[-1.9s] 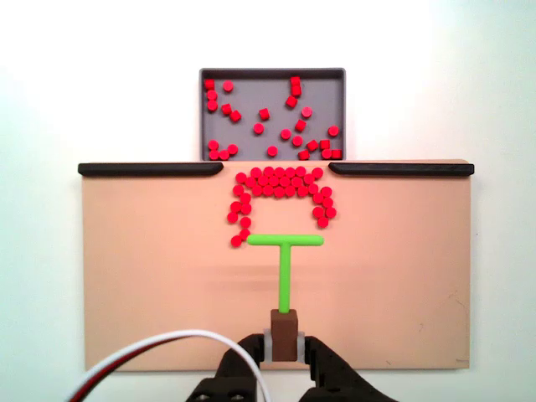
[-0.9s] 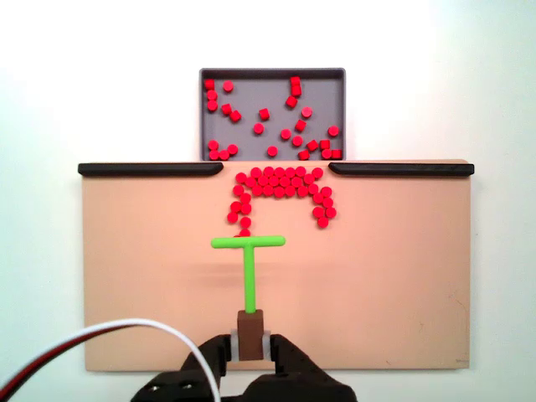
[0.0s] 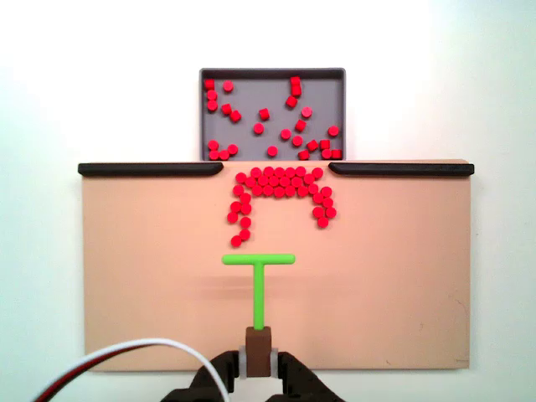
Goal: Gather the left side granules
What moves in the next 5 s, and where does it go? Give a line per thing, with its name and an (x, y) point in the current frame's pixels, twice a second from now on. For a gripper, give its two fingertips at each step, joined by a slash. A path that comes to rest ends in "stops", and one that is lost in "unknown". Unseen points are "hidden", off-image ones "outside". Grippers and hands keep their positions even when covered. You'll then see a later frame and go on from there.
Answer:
green T-shaped pusher with brown handle: (259, 312) (263, 313) (266, 313) (250, 316) (233, 327) (213, 330) (190, 316) (178, 302) (175, 293) (172, 285) (169, 271)
black robot gripper: (242, 352)/(275, 353) (242, 350)/(275, 354) (243, 348)/(275, 356) (220, 350)/(249, 362) (198, 353)/(220, 373) (174, 347)/(189, 372) (149, 324)/(160, 351) (136, 306)/(145, 334) (132, 296)/(141, 325) (129, 286)/(137, 315) (126, 271)/(134, 299)

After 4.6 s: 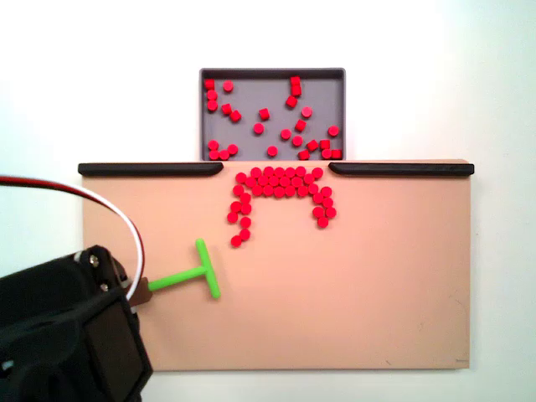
green T-shaped pusher with brown handle: (171, 280) (169, 269) (175, 260) (179, 251) (181, 245) (189, 245) (198, 243) (206, 241) (215, 238) (225, 241) (233, 243)
red cylindrical granule: (236, 241) (236, 241) (236, 241) (236, 241) (236, 241) (238, 241) (245, 243) (252, 243) (261, 242) (270, 243) (277, 243)
red cylindrical granule: (245, 234) (245, 234) (245, 234) (245, 234) (245, 234) (245, 234) (248, 233) (251, 233) (259, 232) (268, 233) (275, 232)
red cylindrical granule: (245, 223) (245, 223) (245, 223) (245, 223) (245, 223) (246, 223) (249, 222) (252, 222) (259, 221) (266, 222) (273, 222)
red cylindrical granule: (233, 218) (233, 218) (233, 218) (233, 218) (233, 218) (234, 217) (240, 215) (247, 213) (255, 212) (264, 212) (271, 211)
red cylindrical granule: (235, 207) (235, 207) (235, 207) (235, 207) (235, 207) (236, 206) (239, 204) (243, 201) (250, 198) stops
red cylindrical granule: (245, 209) (245, 209) (245, 209) (245, 209) (245, 209) (246, 208) (249, 207) (253, 205) (259, 202) stops
red cylindrical granule: (245, 199) (245, 199) (245, 199) (245, 199) (245, 199) (245, 198) (247, 195) (248, 192) (249, 188) stops
black robot gripper: (128, 281)/(137, 310) (126, 268)/(133, 296) (131, 257)/(138, 286) (136, 247)/(141, 275) (137, 240)/(142, 268) (145, 239)/(151, 268) (154, 236)/(160, 265) (162, 234)/(168, 262) (172, 231)/(178, 259) (183, 233)/(188, 262) (190, 235)/(195, 264)

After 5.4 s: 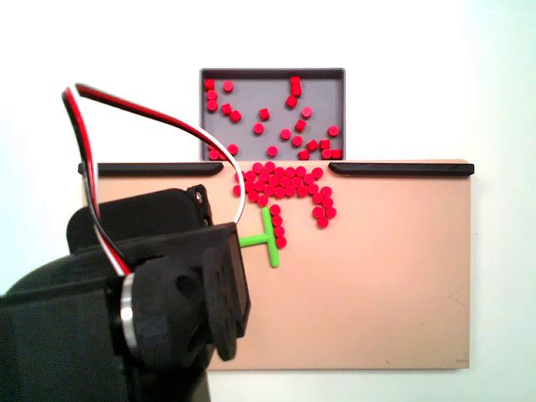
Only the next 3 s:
green T-shaped pusher with brown handle: (237, 242) (198, 240) (240, 294) (258, 340) (245, 369) (258, 367) (265, 365)
black robot gripper: (194, 234)/(199, 263) (152, 237)/(160, 267) (202, 313)/(223, 335) (230, 373)/(260, 384) (229, 400)/(262, 400) (242, 400)/(275, 400) (250, 400)/(282, 400)

